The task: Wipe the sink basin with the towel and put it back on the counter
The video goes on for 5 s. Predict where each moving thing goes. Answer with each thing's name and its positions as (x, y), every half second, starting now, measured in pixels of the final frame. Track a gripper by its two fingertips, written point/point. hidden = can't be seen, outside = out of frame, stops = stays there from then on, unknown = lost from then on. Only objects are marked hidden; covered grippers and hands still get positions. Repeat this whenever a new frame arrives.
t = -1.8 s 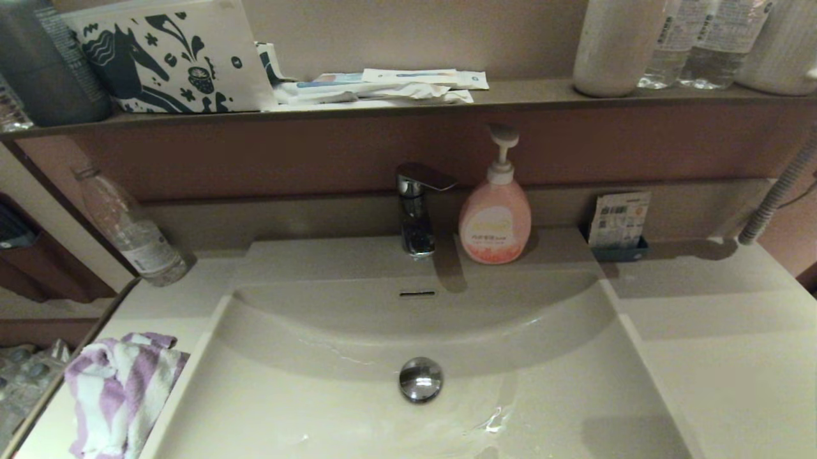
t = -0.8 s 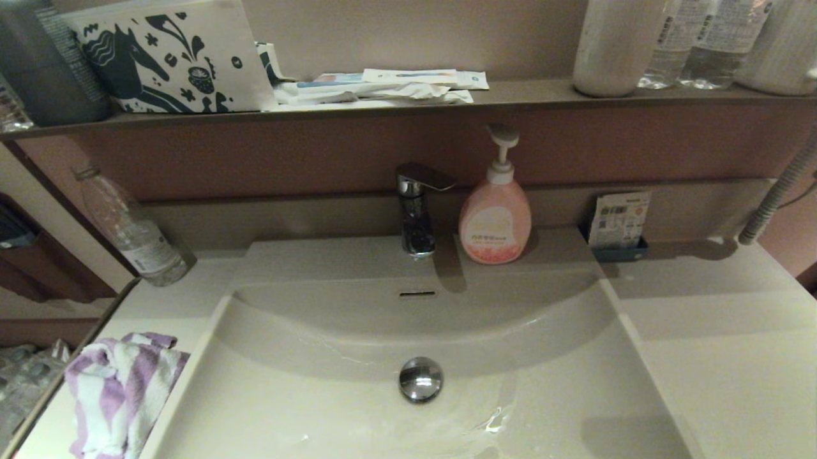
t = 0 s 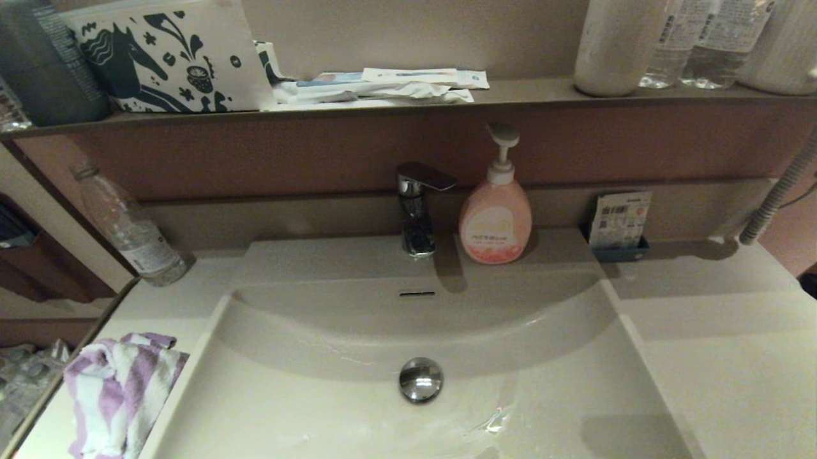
robot's right gripper: (800, 269)/(801, 269) (597, 211)/(599, 211) (480, 204)/(481, 203) (434, 193)/(435, 193) (411, 164)/(413, 164) (414, 165)/(415, 164) (428, 186)/(429, 185) (421, 142)/(422, 142) (409, 126)/(410, 126) (410, 140)/(412, 139) (422, 164)/(424, 164)

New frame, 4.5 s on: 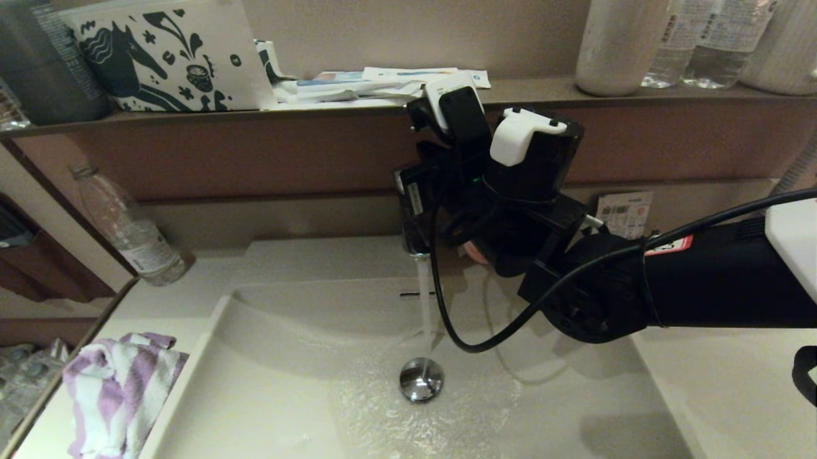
robot's right gripper: (412, 141)/(413, 140) (423, 164)/(424, 163) (486, 174)/(488, 174) (711, 175)/(712, 174) outside outside outside outside outside outside outside

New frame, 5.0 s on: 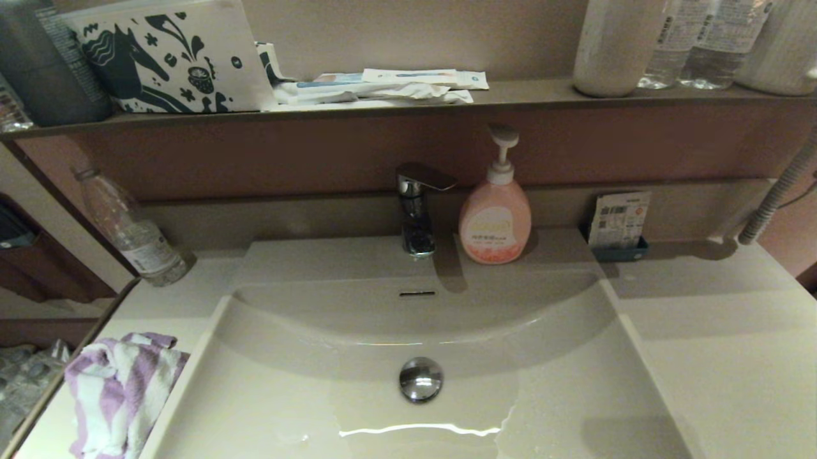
robot's left gripper: outside outside outside (2, 422)/(5, 421) outside outside/(47, 371) outside/(100, 358) (20, 395)/(123, 352) outside/(109, 368) (23, 439)/(130, 385) (50, 437)/(143, 380)

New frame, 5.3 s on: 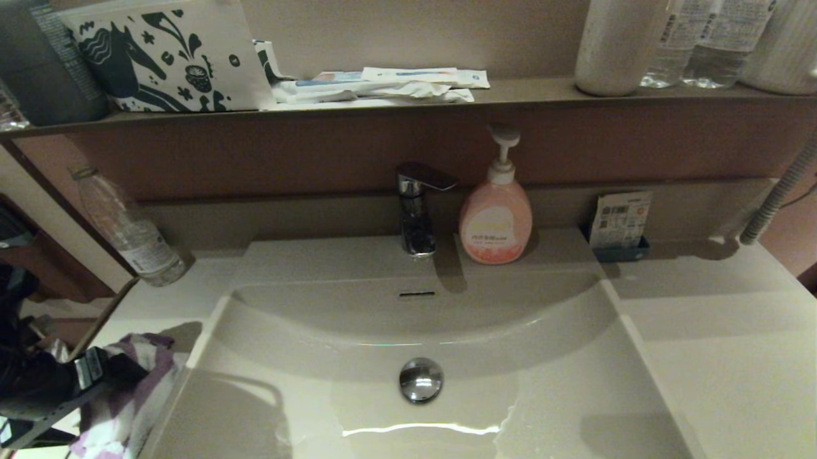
purple and white striped towel: (121, 397) (122, 397) (119, 397) (98, 387) (48, 353) (21, 293) (59, 270) (160, 317) (212, 345) (235, 348) (252, 345)
robot's left gripper: (61, 442)/(151, 385) (80, 435)/(151, 389) (113, 399)/(123, 393) (92, 376)/(100, 371) (34, 336)/(44, 331) outside (23, 245)/(33, 240) (163, 294)/(172, 290) (222, 320)/(229, 317) (226, 334)/(234, 331) (252, 323)/(259, 322)

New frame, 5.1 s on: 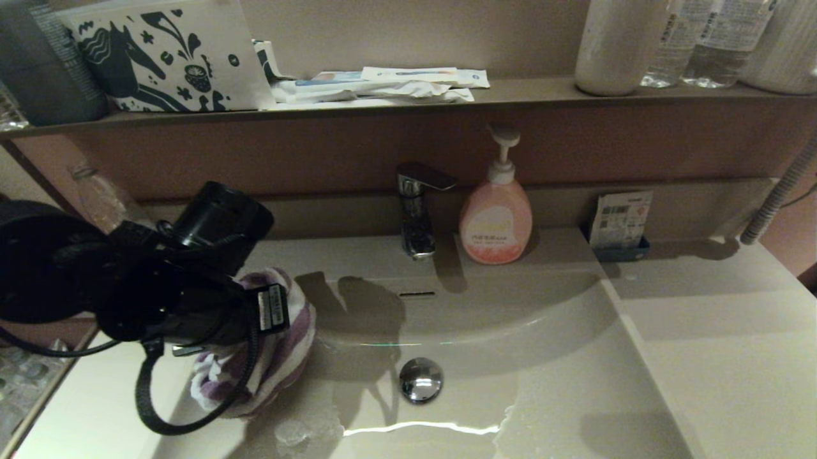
purple and white striped towel: (254, 344) (281, 362) (304, 372) (340, 369) (376, 365) (413, 361) (450, 358) (478, 363) (486, 395) (475, 428) (446, 437)
robot's left gripper: (259, 324)/(266, 323) (288, 344)/(295, 343) (316, 357)/(322, 356) (359, 365)/(364, 364) (404, 359)/(409, 359) (446, 352)/(452, 352) (472, 354)/(477, 354) (499, 356)/(504, 356) (527, 376)/(533, 376) (495, 431)/(501, 432) (446, 448)/(453, 449)

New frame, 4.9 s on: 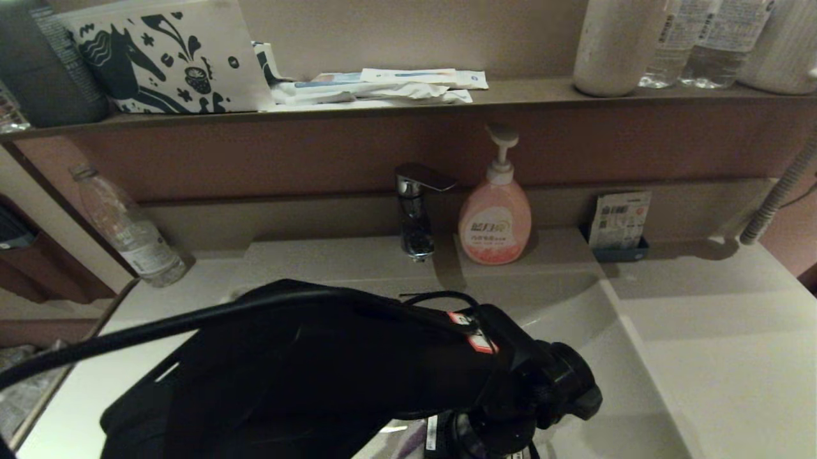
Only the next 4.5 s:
purple and white striped towel: (460, 441) (408, 424) (356, 408) (325, 387) (350, 363) (393, 357) (419, 370) (443, 385) (467, 399) (399, 420)
robot's left gripper: (461, 449)/(468, 450) (395, 444)/(402, 445) (327, 424)/(333, 425) (317, 368)/(322, 369) (346, 351)/(351, 352) (392, 351)/(397, 352) (438, 356)/(443, 357) (457, 379)/(462, 380) (429, 417)/(435, 418) (356, 445)/(362, 447)

